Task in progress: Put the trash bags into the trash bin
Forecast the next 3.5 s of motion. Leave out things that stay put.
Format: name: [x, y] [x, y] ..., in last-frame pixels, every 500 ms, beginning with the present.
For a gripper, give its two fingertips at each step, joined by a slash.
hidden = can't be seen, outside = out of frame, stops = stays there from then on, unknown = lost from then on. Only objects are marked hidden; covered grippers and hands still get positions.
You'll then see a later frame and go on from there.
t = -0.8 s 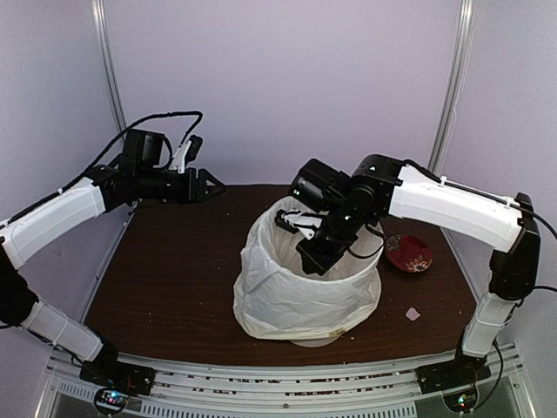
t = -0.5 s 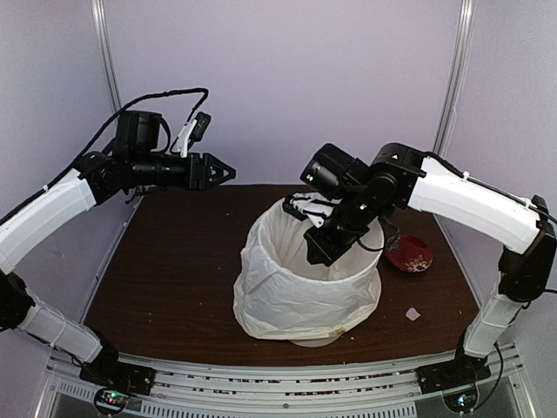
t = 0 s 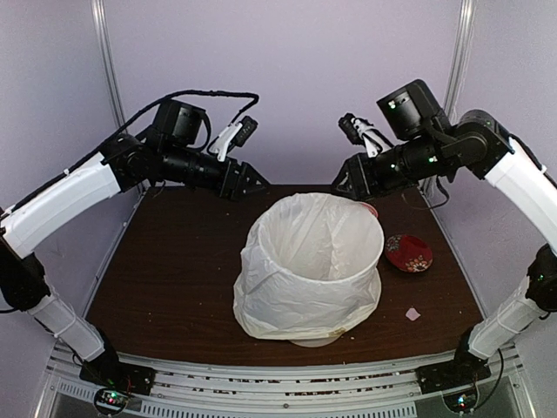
white plastic trash bag: [308, 269] [308, 269] [296, 270] [282, 241] [276, 220] [276, 213] stops
white trash bin: [312, 271] [312, 271] [302, 269] [286, 242] [279, 224] [278, 219] stops
robot's left gripper: [256, 183]/[270, 189] [261, 206]/[277, 212] [263, 201]/[281, 208] [225, 158]/[246, 162] [218, 184]/[240, 189] [203, 181]/[231, 184] [155, 181]/[193, 186] [132, 146]/[172, 154]
robot's right gripper: [332, 190]/[344, 188] [363, 220]/[381, 218] [349, 218]/[353, 217] [329, 198]/[329, 198] [328, 178]/[329, 178] [322, 157]/[338, 159] [389, 163]/[425, 173] [417, 117]/[454, 137]

